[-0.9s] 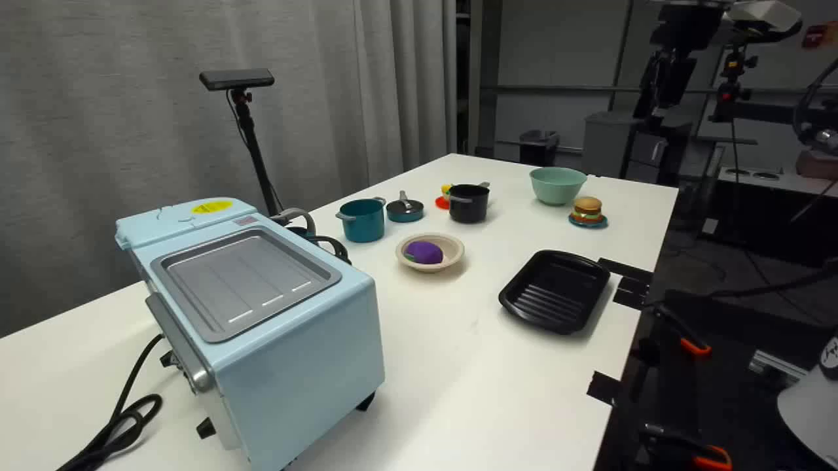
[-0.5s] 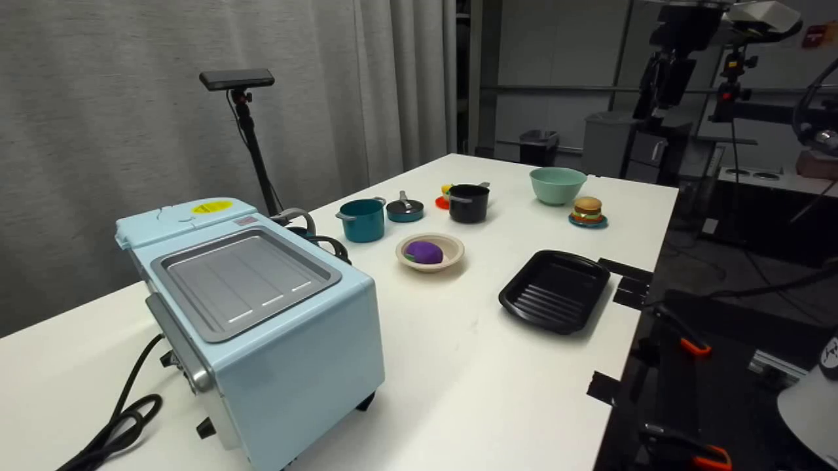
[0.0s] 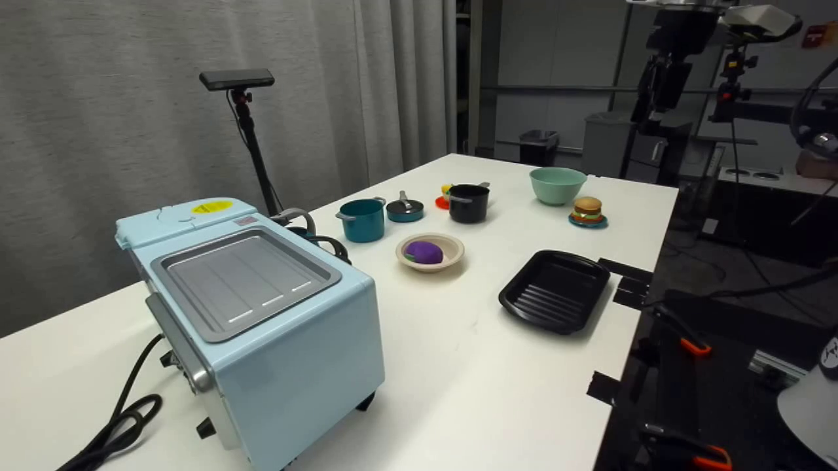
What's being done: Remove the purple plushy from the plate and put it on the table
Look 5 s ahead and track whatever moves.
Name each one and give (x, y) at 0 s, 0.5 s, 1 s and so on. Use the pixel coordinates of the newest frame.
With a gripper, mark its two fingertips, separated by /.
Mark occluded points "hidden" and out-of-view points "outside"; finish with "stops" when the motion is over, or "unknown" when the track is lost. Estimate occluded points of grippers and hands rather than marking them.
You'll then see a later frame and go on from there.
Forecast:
purple plush toy: (423, 254) (423, 254) (423, 254) (423, 254) (423, 254) (423, 254) (423, 254) (423, 255) (414, 250) (411, 252) (408, 247)
beige plate: (429, 251) (429, 251) (429, 251) (429, 251) (429, 251) (429, 251) (429, 251) (428, 252) (415, 250) (414, 251) (410, 243)
gripper: (637, 121)/(646, 134) (611, 148)/(616, 162) (558, 175)/(558, 190) (504, 187)/(497, 201) (468, 194)/(457, 209) (466, 194)/(455, 208) (452, 204)/(441, 219) (429, 245)/(417, 264) (420, 239)/(406, 260) (421, 234)/(407, 254) (421, 247)/(409, 264)

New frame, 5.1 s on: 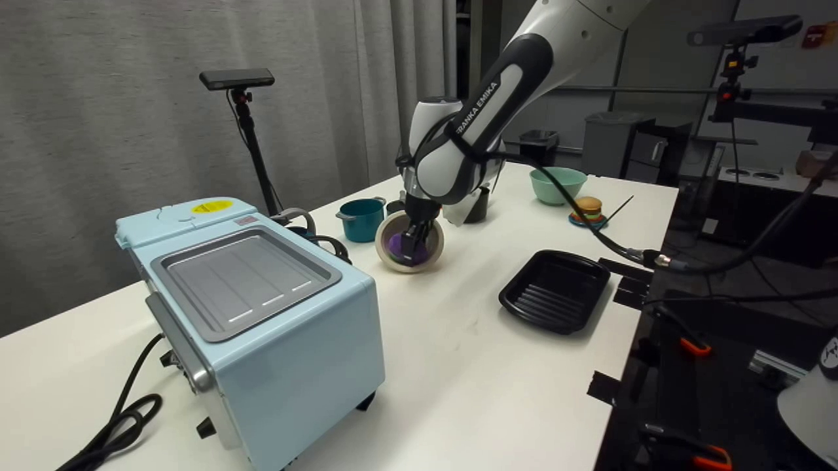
purple plush toy: (407, 246) (400, 231) (373, 197) (389, 232) (439, 281) (493, 304) (501, 311) (458, 324) (454, 333) (460, 338) (460, 338)
gripper: (419, 248)/(409, 263) (408, 237)/(403, 243) (380, 200)/(376, 203) (391, 236)/(386, 238) (449, 292)/(446, 296) (504, 311)/(504, 316) (520, 292)/(523, 306) (487, 255)/(488, 276) (470, 240)/(469, 261) stops

